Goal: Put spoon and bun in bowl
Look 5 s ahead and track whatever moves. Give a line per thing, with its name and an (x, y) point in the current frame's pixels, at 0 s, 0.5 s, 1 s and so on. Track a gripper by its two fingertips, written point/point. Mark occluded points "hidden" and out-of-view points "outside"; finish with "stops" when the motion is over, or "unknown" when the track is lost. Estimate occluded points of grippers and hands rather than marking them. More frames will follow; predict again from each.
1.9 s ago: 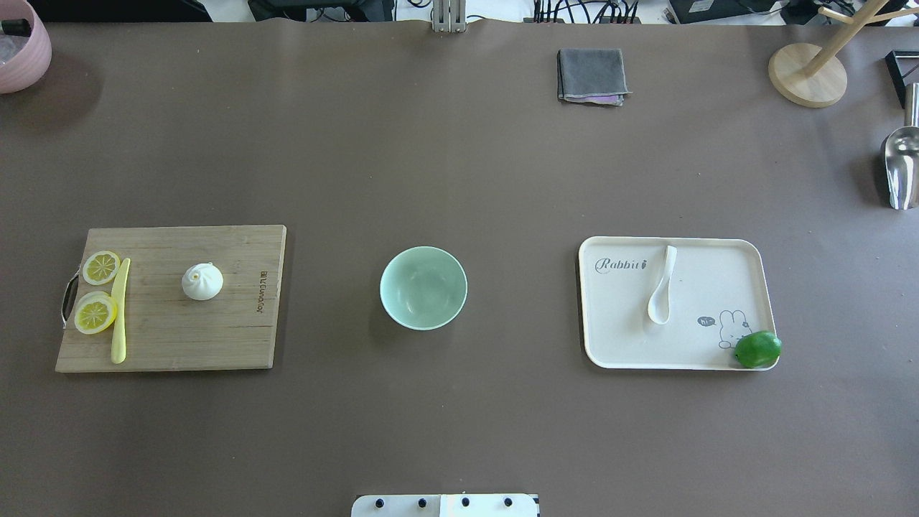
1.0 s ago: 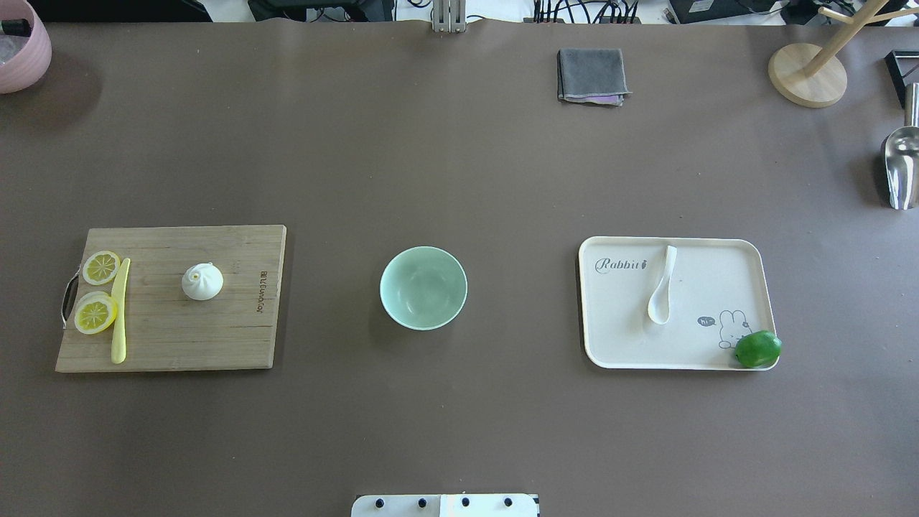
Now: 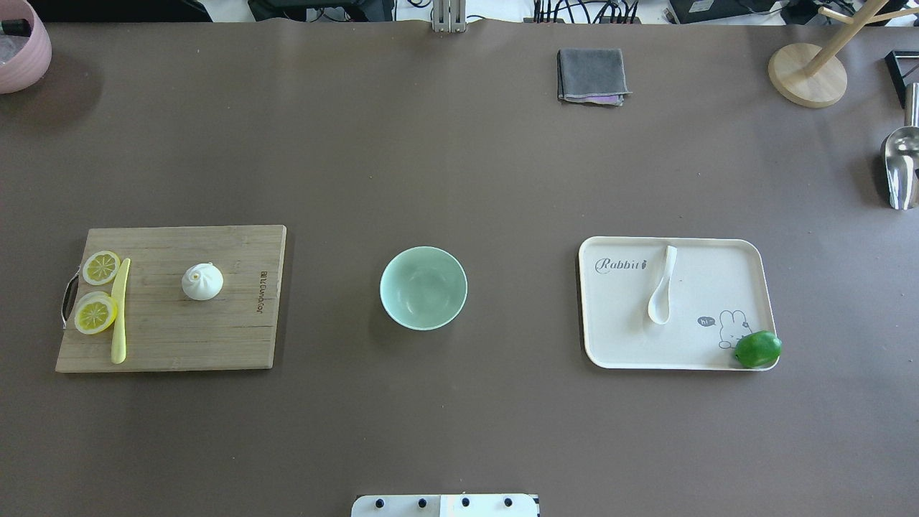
white ceramic spoon: (662, 287) (662, 287) (662, 287) (662, 287) (662, 287) (654, 284) (632, 277) (531, 265) (449, 271) (434, 276) hidden
robot's left gripper: outside outside outside (12, 169)/(49, 192) (19, 171)/(56, 195) (23, 174)/(60, 198) (26, 175)/(62, 200) (30, 179)/(65, 203) (31, 179)/(67, 203) (36, 181)/(71, 205) (48, 187)/(82, 210)
robot's right gripper: outside (845, 167)/(898, 151) (740, 189)/(795, 188) (674, 232)/(728, 236) (650, 262)/(695, 270) (657, 269)/(676, 273) (625, 256)/(635, 258) (530, 245)/(540, 248) (441, 254)/(451, 258) (428, 252)/(438, 257) (415, 239)/(459, 259)

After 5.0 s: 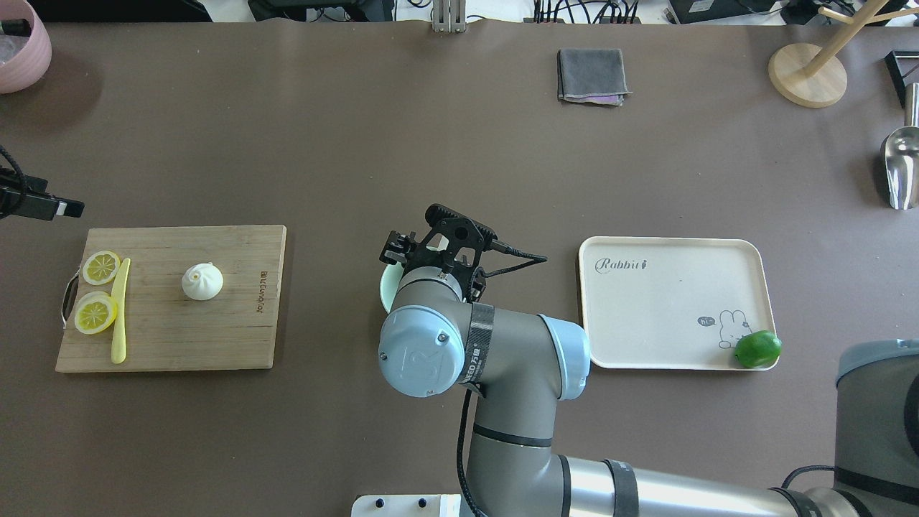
white steamed bun: (202, 281) (202, 281) (202, 281) (203, 281) (232, 274) (292, 259) (370, 260) (431, 290) (437, 297) stops
robot's left gripper: (49, 187)/(83, 209) (104, 199)/(142, 223) (171, 237)/(211, 265) (187, 257)/(224, 286) (198, 263)/(225, 283) (257, 249)/(266, 256) (373, 249)/(379, 251) (434, 280)/(442, 283) (414, 275)/(458, 289) (343, 221)/(389, 233) (155, 180)/(196, 203)
robot's right gripper: (415, 237)/(461, 258) (470, 207)/(528, 222) (570, 180)/(631, 181) (601, 176)/(661, 172) (601, 175)/(662, 171) (602, 175)/(663, 171) (602, 175)/(663, 172) (602, 176)/(663, 173) (606, 178)/(666, 174) (652, 169)/(712, 161) (840, 177)/(898, 157)

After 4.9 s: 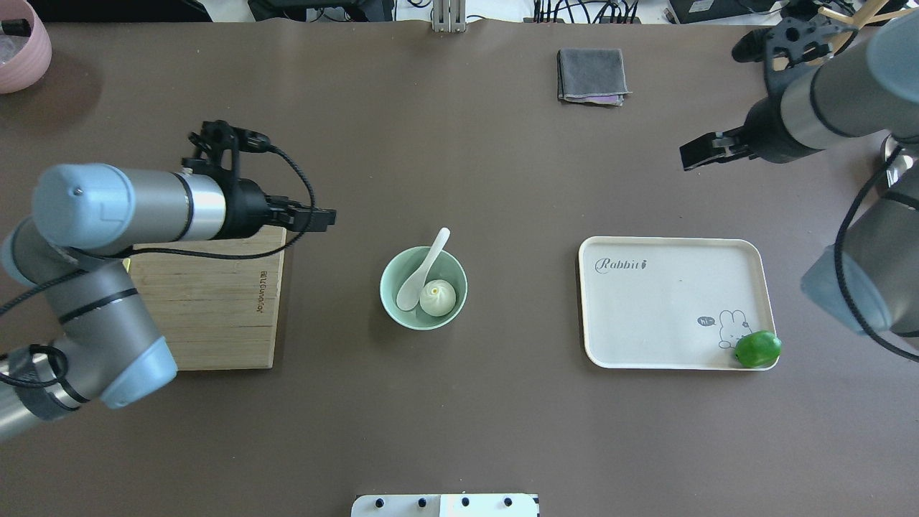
robot's left gripper: (198, 186)/(240, 206) outside/(21, 188) outside outside outside outside stops
robot's right gripper: (789, 168)/(847, 150) outside outside outside outside outside outside outside outside outside outside

